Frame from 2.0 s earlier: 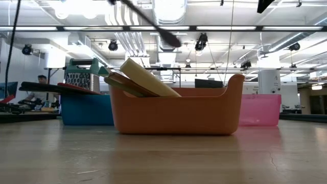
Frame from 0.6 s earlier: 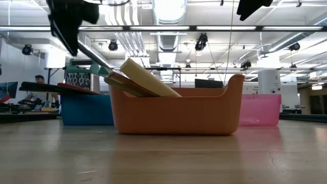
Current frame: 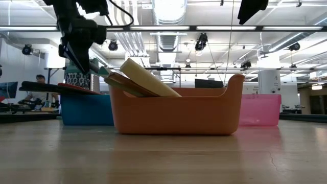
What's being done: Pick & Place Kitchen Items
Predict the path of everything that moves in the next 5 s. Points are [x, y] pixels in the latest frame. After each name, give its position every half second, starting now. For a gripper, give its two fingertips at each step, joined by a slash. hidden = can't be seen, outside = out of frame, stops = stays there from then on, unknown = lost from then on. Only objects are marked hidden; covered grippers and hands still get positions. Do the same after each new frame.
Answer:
gray serving spoon: [106, 76] [105, 92] stops
gray spatula with wooden handle: hidden hidden hidden hidden hidden hidden hidden hidden hidden [4, 104] [15, 64]
robot's left gripper: [86, 70]/[88, 68] [83, 70]/[90, 59] [62, 33]/[81, 20] outside/[5, 16] outside outside outside outside outside outside outside
robot's right gripper: [240, 19]/[241, 24] [239, 22]/[240, 26] [239, 23]/[240, 27] [234, 29]/[235, 32] [223, 29]/[225, 33] [223, 28]/[225, 33] [222, 30]/[224, 34] [220, 29]/[223, 34] stops

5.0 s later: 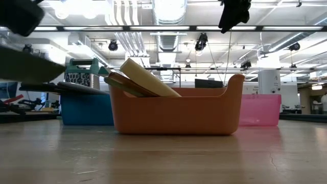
gray spatula with wooden handle: [15, 64] [74, 15] [161, 15] [184, 4] [206, 1] [224, 1] [235, 3] [251, 11] [258, 34] [248, 62] [245, 83]
robot's left gripper: outside [113, 19]/[116, 11] [161, 8]/[163, 2] outside outside outside outside [157, 14]/outside outside outside outside
robot's right gripper: [220, 29]/[222, 33] [216, 15]/[217, 22] [215, 1]/[215, 11] outside outside outside outside [226, 6]/[226, 9] [235, 38]/[235, 40] [230, 70]/[230, 72] [222, 96]/[223, 98]

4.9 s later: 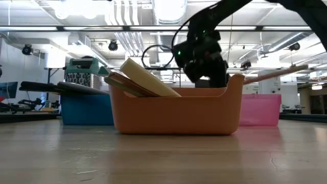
gray spatula with wooden handle: [246, 82] [239, 90] [235, 98] [236, 101] stops
robot's left gripper: outside outside outside outside outside outside outside outside outside outside [139, 8]/outside
robot's right gripper: [224, 91]/[225, 93] [214, 105]/[216, 106] [211, 107]/[213, 109] [206, 96]/[212, 103] [198, 38]/[201, 48] outside outside outside [275, 35]/[264, 46] [270, 37]/[259, 49] [270, 37]/[260, 48]

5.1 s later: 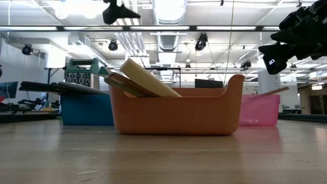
robot's left gripper: [139, 14]/outside [124, 35]/[124, 19] [99, 20]/[81, 4] [88, 30]/[71, 19] [84, 38]/[65, 28] [84, 42]/[66, 33] stops
robot's right gripper: [270, 37]/[260, 48] [270, 37]/[259, 48] [270, 37]/[260, 48] [270, 37]/[260, 48] [270, 37]/[259, 48] [270, 37]/[259, 48] [270, 37]/[260, 48] [294, 27]/[275, 36] [272, 38]/[260, 44] [269, 39]/[258, 45] [273, 33]/[262, 38]

